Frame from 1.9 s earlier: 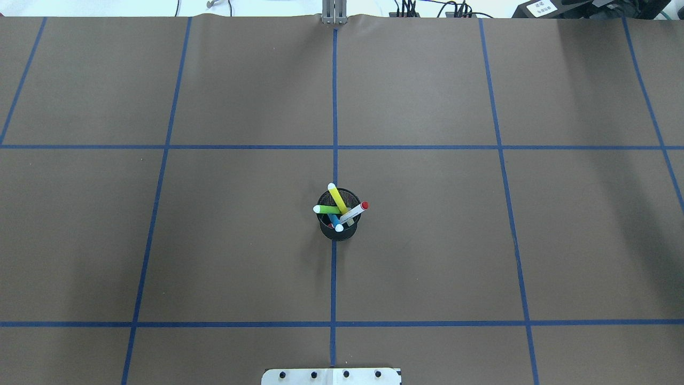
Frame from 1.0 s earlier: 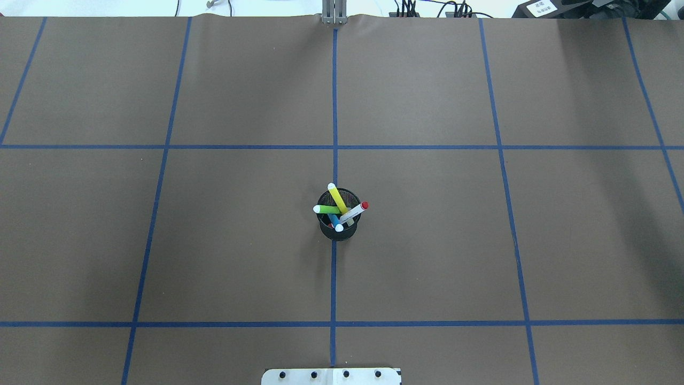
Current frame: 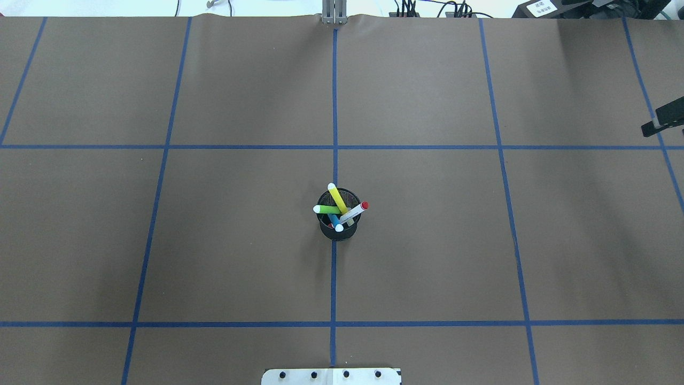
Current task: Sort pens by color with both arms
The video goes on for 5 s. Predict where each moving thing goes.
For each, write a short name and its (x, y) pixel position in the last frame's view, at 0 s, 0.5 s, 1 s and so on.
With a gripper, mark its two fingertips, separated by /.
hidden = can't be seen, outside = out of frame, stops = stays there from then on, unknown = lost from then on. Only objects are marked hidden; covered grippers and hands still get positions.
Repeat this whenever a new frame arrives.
blue pen: (333, 218) (333, 218) (333, 218) (333, 218) hidden hidden hidden hidden hidden (338, 211) (349, 220)
robot's right gripper: (642, 132)/(680, 135) (525, 133)/(568, 140) (393, 166)/(439, 171) (339, 203)/(384, 202) (316, 225)/(356, 220) (320, 230)/(354, 223) (323, 230)/(352, 224) (327, 231)/(350, 226) (334, 229)/(342, 228) (339, 219)/(347, 217) (349, 232)/(359, 230)

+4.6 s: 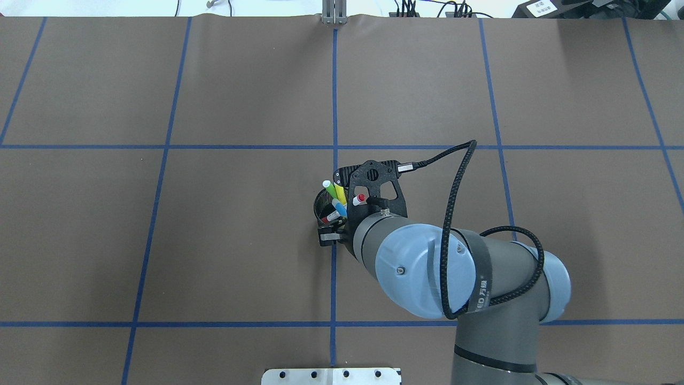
blue pen: (343, 212) (353, 209) (368, 143) (389, 100) (393, 101) (391, 111) (392, 113) (392, 114) (392, 114) (392, 114) hidden
green pen: (336, 197) (330, 211) stops
robot's left gripper: outside outside outside outside outside outside outside outside (58, 142)/(109, 129) (179, 178)/(227, 159) (298, 174)/(336, 152)
robot's right gripper: (344, 223)/(353, 221) (349, 226)/(359, 224) (363, 150)/(372, 149) (387, 100)/(395, 101) (391, 100)/(399, 101) (390, 116)/(397, 117) (390, 120)/(402, 122) (389, 125)/(424, 129) (448, 111)/(486, 118) (552, 104)/(591, 108) (612, 112)/(648, 114)

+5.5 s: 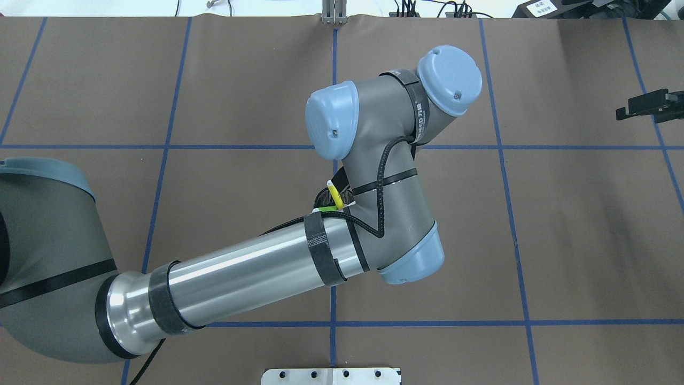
white marker with red cap: (344, 212) (344, 212) (344, 211) (342, 208) (340, 204) (338, 198) hidden hidden hidden hidden (362, 106)
green pen: (330, 211) (330, 211) (331, 210) (338, 200) hidden (341, 200) stops
robot's left gripper: (340, 188)/(374, 169) (344, 200)/(371, 186) (348, 212)/(372, 200) (354, 211)/(363, 207) (355, 208)/(362, 205) (346, 193)/(354, 189) (340, 135)/(349, 131) (348, 98)/(356, 96) (355, 91)/(363, 89) (355, 92)/(362, 91) (347, 95)/(370, 91)
robot's right gripper: (618, 115)/(654, 118) (620, 117)/(656, 120) (621, 120)/(657, 122) (621, 121)/(657, 122) (622, 120)/(658, 122) (623, 119)/(659, 121) (627, 116)/(663, 118) (633, 111)/(670, 113) stops

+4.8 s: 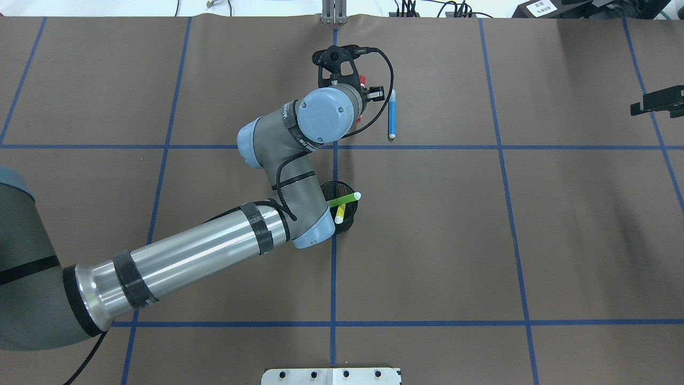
green pen: (342, 200) (342, 200) (342, 200) (342, 200) (342, 200) (342, 200) (342, 201) (341, 180) (341, 156) (338, 103) (323, 93)
robot's left gripper: (353, 94)/(365, 92) (342, 90)/(380, 83) (302, 76)/(342, 68) (207, 75)/(247, 70) (135, 75)/(173, 70) (123, 81)/(161, 75) (122, 81)/(160, 75) (122, 81)/(160, 76) (122, 81)/(160, 76) (119, 81)/(157, 75) (112, 85)/(150, 79)
robot's right gripper: (633, 111)/(670, 113) (629, 104)/(665, 106) (555, 82)/(590, 92) (441, 101)/(475, 119) (359, 163)/(396, 176) (337, 188)/(374, 198) (340, 196)/(362, 202) (351, 187)/(358, 189) (355, 149)/(362, 152) (343, 99)/(351, 102) (314, 91)/(322, 93)

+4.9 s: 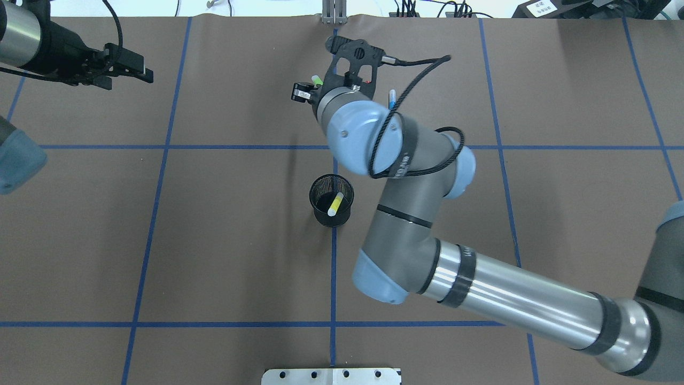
green pen: (323, 92) (324, 99) (326, 105) (327, 110) stops
robot's left gripper: (113, 84)/(151, 78) (107, 87)/(146, 81) (107, 87)/(146, 82) (107, 87)/(146, 81) (119, 88)/(158, 76) (184, 134)/(229, 123) (253, 198)/(302, 191) (290, 219)/(335, 217) (310, 212)/(349, 210) (316, 211)/(347, 209) (323, 211)/(344, 209)
robot's right gripper: (318, 90)/(326, 92) (317, 97)/(324, 98) (324, 104)/(331, 105) (313, 99)/(336, 102) (307, 88)/(349, 92) (408, 64)/(452, 68) (523, 69)/(567, 69) (548, 80)/(592, 76) (549, 81)/(594, 78) (554, 86)/(599, 82) (560, 89)/(604, 83)

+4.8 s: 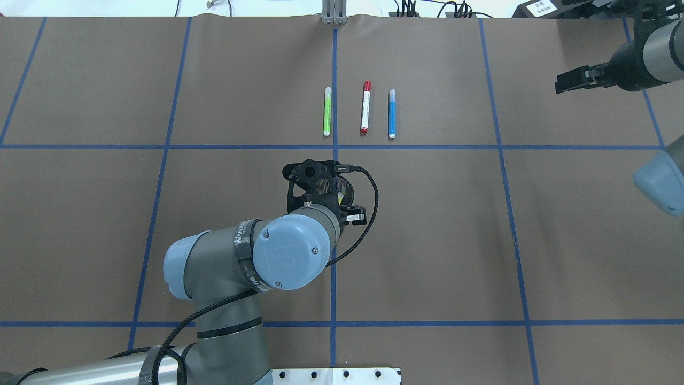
yellow pen: (336, 204) (336, 204) (334, 202) (321, 174) (307, 146) (297, 113) (295, 82) (290, 82) (295, 90) stops
robot's left gripper: (321, 211)/(346, 209) (324, 209)/(342, 208) (328, 208)/(338, 208) (334, 195)/(343, 194) (314, 159)/(323, 158) (293, 114)/(301, 111) (294, 77)/(301, 74) (286, 78)/(292, 76) (284, 89)/(295, 85) (265, 92)/(300, 82) (152, 86)/(197, 86)
robot's right gripper: (558, 88)/(602, 83) (561, 89)/(605, 83) (561, 89)/(606, 82) (563, 86)/(607, 80) (562, 85)/(607, 79) (563, 84)/(608, 78) (566, 86)/(612, 81) (567, 87)/(612, 81) (567, 87)/(612, 81) (567, 84)/(612, 78) (592, 79)/(637, 77)

